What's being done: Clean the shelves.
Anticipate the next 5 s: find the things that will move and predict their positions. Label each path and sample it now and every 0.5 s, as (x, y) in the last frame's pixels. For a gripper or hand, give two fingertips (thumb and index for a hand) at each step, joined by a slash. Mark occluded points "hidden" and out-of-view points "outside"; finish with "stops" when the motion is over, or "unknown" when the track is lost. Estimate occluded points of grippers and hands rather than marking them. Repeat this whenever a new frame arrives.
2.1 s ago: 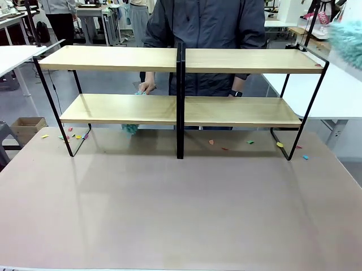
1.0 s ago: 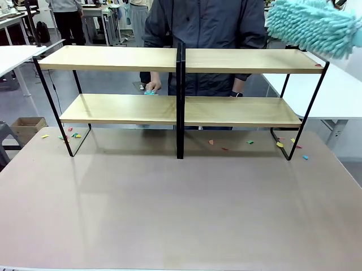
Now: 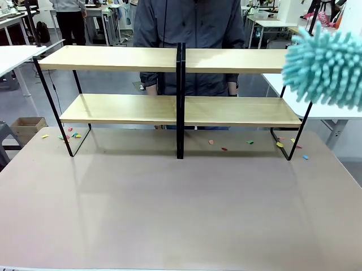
turquoise microfiber duster: (331, 69) (329, 72) (320, 61) (313, 58) (324, 56) (341, 53) (343, 48) (343, 39) (333, 17) (332, 18) (331, 21)
turquoise microfiber duster: (182, 121) (182, 121) (182, 113) (193, 102) (203, 109) (221, 123) (230, 125) (244, 125) (263, 119) (242, 110) (217, 106)
orange paper scrap: (211, 142) (211, 142) (211, 142) (211, 142) (218, 143) (230, 144) hidden hidden hidden hidden (273, 138)
dark red paper scrap: (225, 149) (225, 149) (225, 149) (225, 149) (227, 149) (231, 150) hidden hidden hidden (284, 143) (284, 143)
green paper scrap: (250, 142) (250, 142) (250, 142) (250, 142) (250, 142) (250, 142) hidden hidden hidden hidden (277, 132)
hand on the left: (161, 124)/(157, 128) (161, 124)/(157, 129) (170, 95)/(166, 100) (187, 82)/(183, 85) (204, 87)/(199, 89) (223, 96)/(218, 99) (230, 98)/(224, 101) (239, 98)/(233, 101) (252, 94)/(247, 97) (231, 92)/(227, 96) (208, 91)/(203, 95)
hand on the right: (228, 121)/(231, 127) (228, 122)/(231, 128) (232, 109)/(235, 116) (237, 105)/(240, 112) (242, 103)/(245, 110) (245, 101)/(248, 108) (245, 101)/(248, 108) (245, 100)/(248, 107) (245, 98)/(247, 105) (247, 102)/(249, 109) (248, 104)/(251, 111)

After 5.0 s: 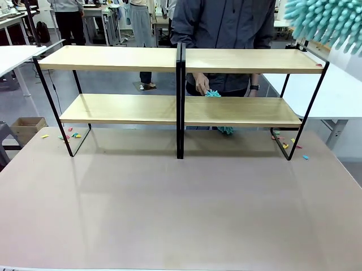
turquoise microfiber duster: (331, 21) (317, 29) (318, 54) (329, 56) (334, 51) (340, 46) (353, 27) (344, 12) (338, 14) (338, 16) (333, 19)
turquoise microfiber duster: (217, 106) hidden hidden hidden hidden (190, 123) stops
hand on the left: (208, 91)/(203, 95) (178, 102)/(174, 107) (171, 122)/(169, 128) (169, 124)/(167, 129) (175, 120)/(173, 126) (183, 113)/(179, 119) stops
hand on the right: (248, 104)/(251, 111) (241, 110)/(243, 116) (237, 118)/(240, 125) (236, 125)/(239, 130) (238, 116)/(240, 123) (245, 111)/(247, 117) stops

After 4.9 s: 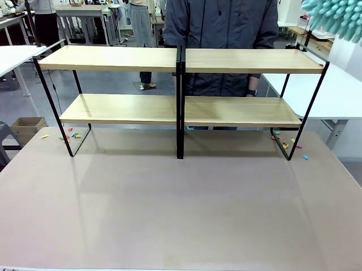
turquoise microfiber duster: (338, 17) (317, 26) (318, 28) (337, 30) (349, 30) (334, 26) (325, 34) (326, 29) (332, 22) (336, 23) (331, 33)
red paper scrap: (321, 65) (321, 65) (321, 65) (321, 65) (321, 65) hidden (346, 212) stops

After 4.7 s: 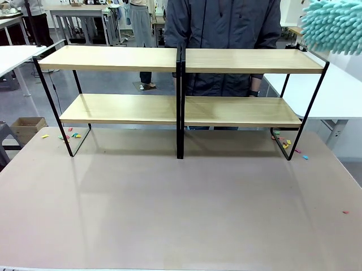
turquoise microfiber duster: (337, 27) (327, 38) (316, 49) (312, 56) (316, 57) (321, 57) (325, 58) (330, 59) (331, 59) (323, 83) (311, 124)
robot's left gripper: outside outside outside outside outside outside outside outside outside outside outside/(0, 104)

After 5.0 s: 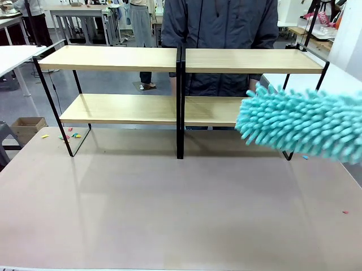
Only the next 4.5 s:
turquoise microfiber duster: (311, 124) (302, 152) (293, 179) (284, 207) (283, 212) (287, 212) (290, 216) stops
robot's left gripper: outside/(0, 104) (21, 131)/(24, 153) (30, 132)/(33, 156) (26, 131)/(29, 155) stops
robot's right gripper: outside outside (360, 221)/(359, 216) (351, 225)/(350, 221) (351, 235)/(343, 209) (361, 213)/(350, 192) outside stops

